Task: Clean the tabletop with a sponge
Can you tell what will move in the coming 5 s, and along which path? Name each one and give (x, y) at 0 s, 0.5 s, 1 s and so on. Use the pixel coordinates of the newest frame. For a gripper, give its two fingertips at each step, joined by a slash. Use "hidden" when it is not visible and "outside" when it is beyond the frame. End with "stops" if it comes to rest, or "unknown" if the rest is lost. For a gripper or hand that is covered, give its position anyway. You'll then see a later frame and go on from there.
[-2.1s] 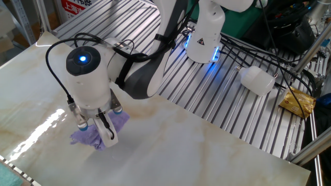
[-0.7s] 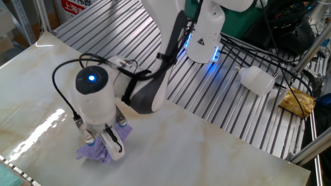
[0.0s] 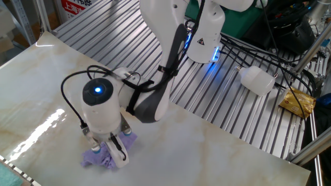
purple cloth: (109, 152) (114, 153) (122, 155) (123, 156) (124, 157) (123, 157) (120, 155) (116, 153) (113, 151) (115, 151) (122, 152)
gripper: (112, 151)/(113, 152) (116, 151)/(117, 153) (123, 154)/(124, 156) (128, 155)/(129, 157) (126, 156)/(127, 158) (126, 157)/(127, 159) (123, 157)/(124, 159) (114, 149)/(115, 151) (114, 150)/(116, 151) (116, 149)/(117, 151) (125, 151)/(126, 152)

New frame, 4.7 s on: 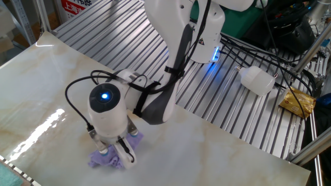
purple cloth: (115, 151) (127, 152) (124, 152) (115, 146) (104, 137) (114, 133) (124, 143) (126, 154) (119, 163) (111, 168) (105, 163)
gripper: (117, 150)/(118, 151) (128, 151)/(129, 153) (125, 151)/(126, 153) (116, 145)/(118, 146) (106, 136)/(107, 137) (114, 132)/(115, 134) (124, 140)/(125, 142) (128, 151)/(129, 153) (119, 164)/(120, 166) (113, 167)/(114, 168) (103, 158)/(104, 159)

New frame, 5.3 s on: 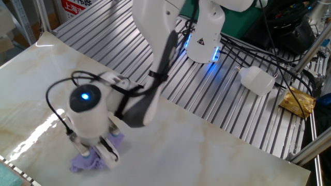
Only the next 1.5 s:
purple cloth: (97, 153) (89, 145) (101, 150) (113, 155)
gripper: (98, 152)/(99, 153) (90, 143)/(91, 145) (100, 147)/(101, 149) (114, 154)/(115, 155)

